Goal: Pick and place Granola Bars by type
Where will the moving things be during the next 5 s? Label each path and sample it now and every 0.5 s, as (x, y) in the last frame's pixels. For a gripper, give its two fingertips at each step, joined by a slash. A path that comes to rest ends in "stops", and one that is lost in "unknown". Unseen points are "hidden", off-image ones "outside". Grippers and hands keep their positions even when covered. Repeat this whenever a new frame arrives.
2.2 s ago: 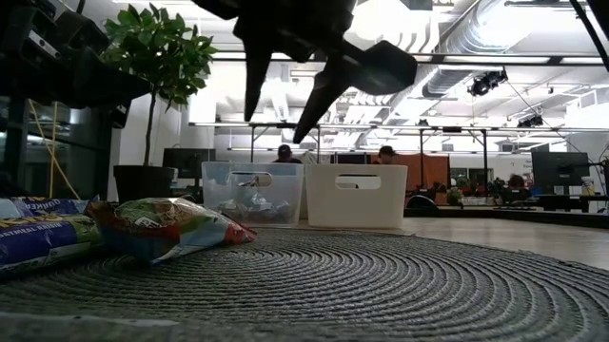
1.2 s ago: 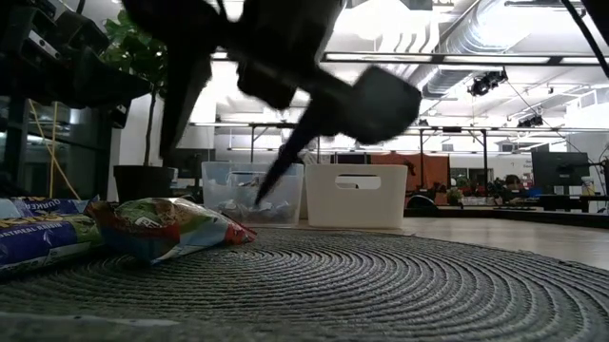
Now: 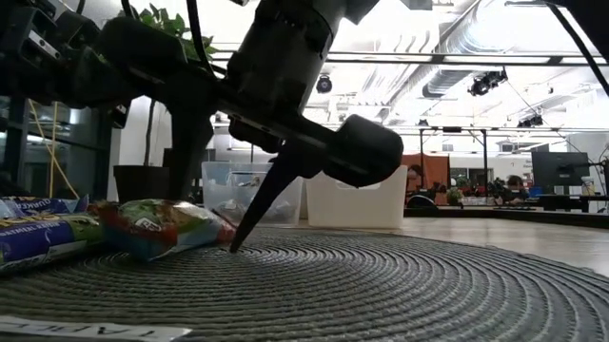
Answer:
red and blue granola bar: (162, 228) (160, 220) (147, 155) (157, 99) (164, 157) (171, 215) stops
robot's right gripper: (174, 223)/(228, 246) (184, 228)/(211, 239) (148, 150)/(171, 165) (164, 49)/(180, 64) (162, 47)/(179, 63) (156, 83)/(179, 103) (129, 144)/(181, 174) (147, 168)/(191, 179) (145, 187)/(192, 189) (135, 211)/(184, 211) (125, 239)/(166, 239)

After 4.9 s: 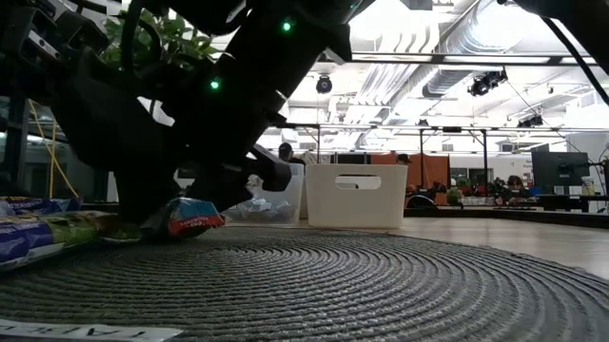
red and blue granola bar: (171, 219) (167, 219) (161, 219) (155, 189) (152, 114) (197, 11) (219, 2) (238, 15) (267, 63) (293, 114) (322, 142)
purple and green granola bar: (59, 237) (50, 236) stops
purple Quaker granola bar: (37, 207) (27, 207) (20, 207) stops
robot's right gripper: (124, 238)/(170, 237) (136, 243)/(154, 243) (125, 233)/(139, 234) (112, 220)/(127, 222) (124, 125)/(136, 129) (175, 18)/(185, 24) outside/(206, 3) (228, 14)/(235, 18) (256, 65)/(262, 68) (281, 124)/(285, 126) (314, 147)/(316, 148)

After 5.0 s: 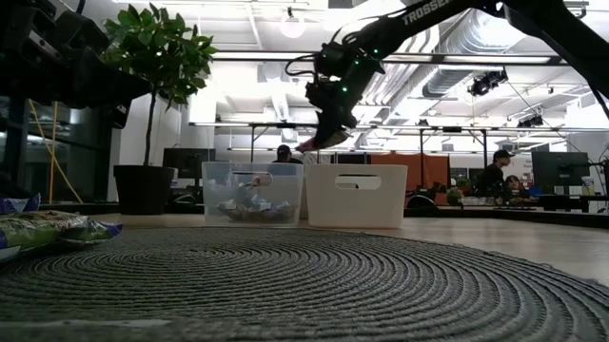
red and blue granola bar: (322, 142) (329, 160) hidden hidden hidden hidden hidden hidden hidden hidden hidden
robot's right gripper: (314, 147)/(316, 148) (316, 166)/(316, 165) (311, 178)/(312, 177) (302, 184)/(302, 183) (300, 184)/(302, 183) (304, 125)/(307, 128) (323, 30)/(324, 35) outside outside outside (469, 6)/(469, 6)

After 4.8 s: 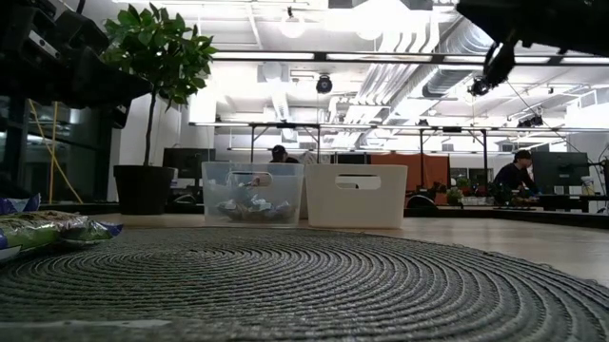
robot's left gripper: (147, 85)/(147, 85) (147, 85)/(147, 85) (147, 85)/(147, 85) (147, 85)/(147, 85) (147, 81)/(147, 81) outside outside outside outside outside outside
robot's right gripper: (453, 3)/(453, 3) (474, 7)/(474, 7) (459, 65)/(459, 65) (482, 122)/(482, 122) stops

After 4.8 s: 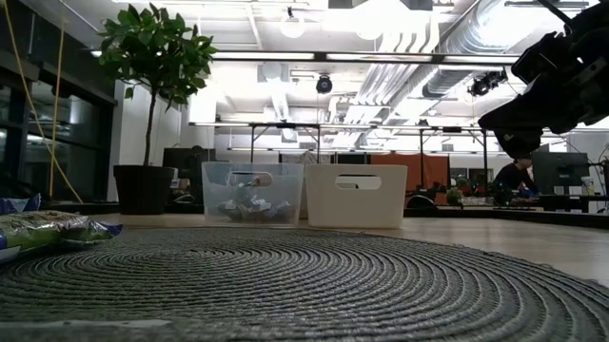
purple Quaker granola bar: (18, 206) (18, 206) (18, 206) (18, 206) (18, 206) (18, 206) (19, 206) (20, 206) (5, 201) stops
round grey woven placemat: (281, 287) (281, 287) (281, 287) (281, 287) (281, 287) (281, 287) (282, 287) (285, 287) (267, 287) stops

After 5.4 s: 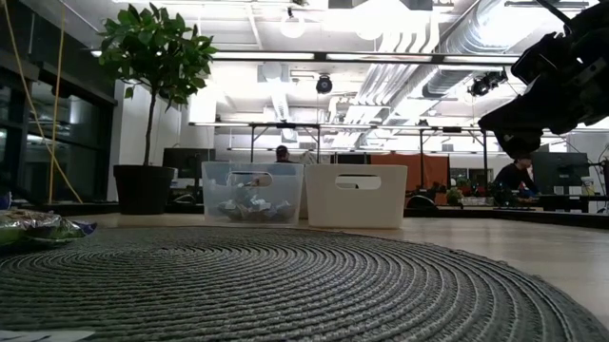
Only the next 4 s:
blue granola bar: hidden hidden (339, 140) (335, 157) hidden hidden hidden hidden hidden
robot's left gripper: outside (347, 57)/(353, 48) (356, 115)/(362, 107) (340, 169)/(347, 164) (330, 177)/(338, 174) (331, 177)/(342, 172) (335, 175)/(353, 165) (344, 110)/(360, 96) (287, 46)/(301, 31)

